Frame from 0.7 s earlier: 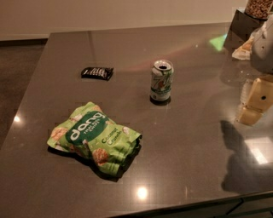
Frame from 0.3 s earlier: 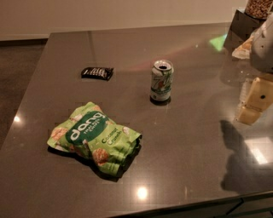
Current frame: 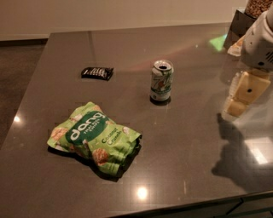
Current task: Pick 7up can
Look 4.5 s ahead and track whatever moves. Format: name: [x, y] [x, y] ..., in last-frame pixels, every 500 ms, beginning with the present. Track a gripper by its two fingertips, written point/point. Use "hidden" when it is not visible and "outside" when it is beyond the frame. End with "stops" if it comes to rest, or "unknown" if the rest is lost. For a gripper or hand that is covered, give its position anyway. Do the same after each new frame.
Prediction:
7up soda can: [162, 81] [162, 81] [162, 81] [162, 81] [162, 81] [162, 81] [162, 81] [163, 73] [164, 65] [164, 60]
robot gripper: [227, 118]/[228, 52] [206, 108]/[214, 52] [189, 102]/[202, 52] [176, 98]/[192, 52] [166, 96]/[183, 52] [163, 94]/[179, 53] [160, 92]/[175, 53] [160, 81]/[172, 51] [161, 71]/[169, 49] [161, 63]/[167, 47]

